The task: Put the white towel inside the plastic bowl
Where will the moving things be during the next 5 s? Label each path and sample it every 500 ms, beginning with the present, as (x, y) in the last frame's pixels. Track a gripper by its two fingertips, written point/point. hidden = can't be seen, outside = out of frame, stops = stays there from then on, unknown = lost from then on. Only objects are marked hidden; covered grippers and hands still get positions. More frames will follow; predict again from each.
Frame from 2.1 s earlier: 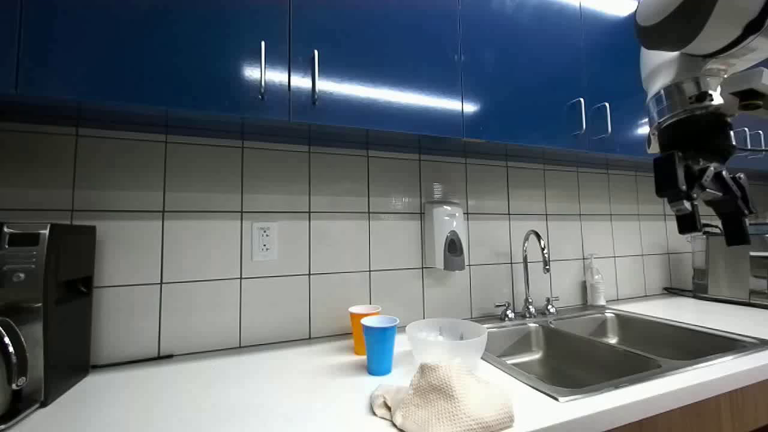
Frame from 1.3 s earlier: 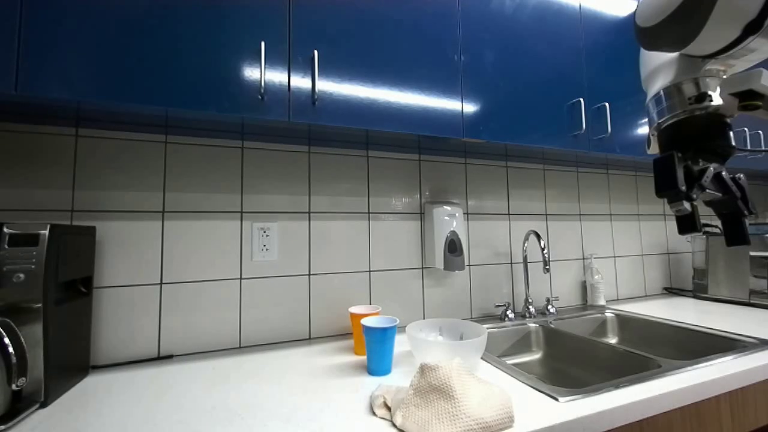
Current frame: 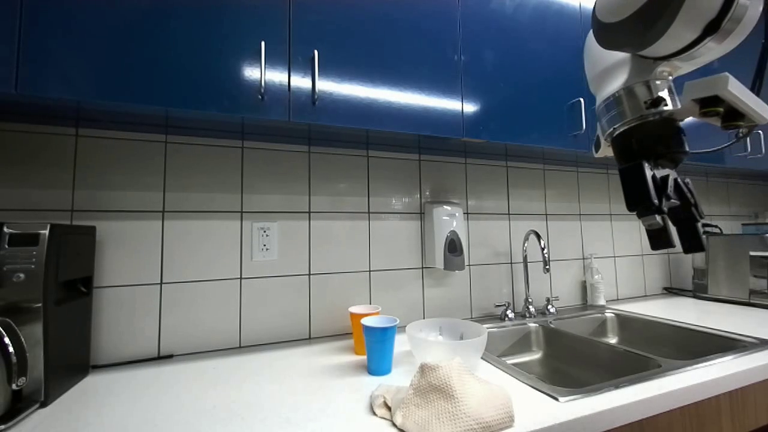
gripper: (692, 253)/(668, 250) (640, 258)/(617, 259) (592, 278)/(563, 281) (559, 311)/(528, 320) (521, 332)/(489, 342) (488, 338)/(456, 348) (475, 347)/(443, 357) (474, 360)/(442, 370) (468, 371)/(436, 381) (465, 384)/(433, 395) (463, 395)/(431, 407)

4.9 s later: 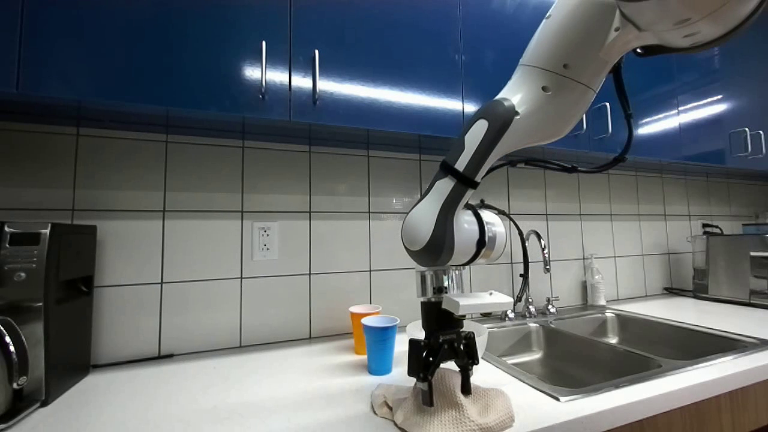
white waffle-weave towel: (444, 406) (442, 408) (438, 409) (437, 407) (436, 387) (439, 356) (442, 326) (442, 305) (446, 290) (450, 282) (443, 286)
gripper: (464, 394)/(431, 406) (461, 406)/(434, 417) (452, 416)/(445, 419) (448, 413)/(446, 414) (441, 375)/(439, 375) (440, 331)/(438, 332) (440, 294)/(438, 295) (441, 278)/(438, 278) (445, 260)/(443, 260) (449, 257)/(447, 257) (441, 259)/(439, 260)

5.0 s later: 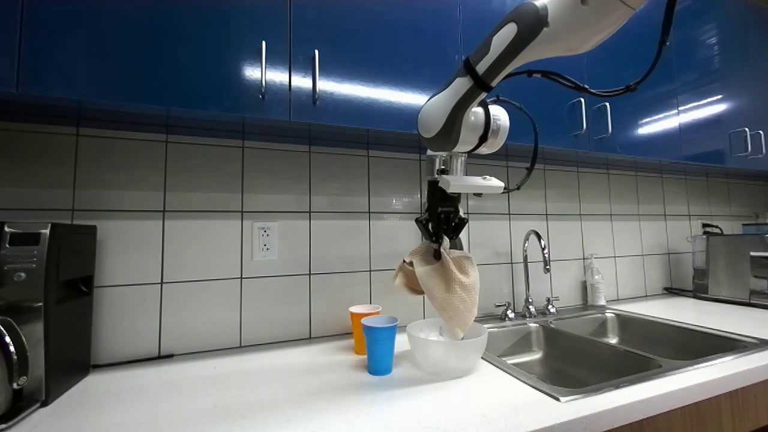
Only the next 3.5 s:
white waffle-weave towel: (443, 286) (442, 286) (443, 295) (447, 312) (449, 321) (451, 328) (455, 337) (456, 341)
gripper: (441, 259)/(439, 260) (439, 261)/(437, 262) (441, 269)/(439, 270) (447, 288)/(444, 288) (452, 293)/(449, 294) (454, 299)/(452, 300) (459, 301)/(447, 304) (468, 293)/(439, 298)

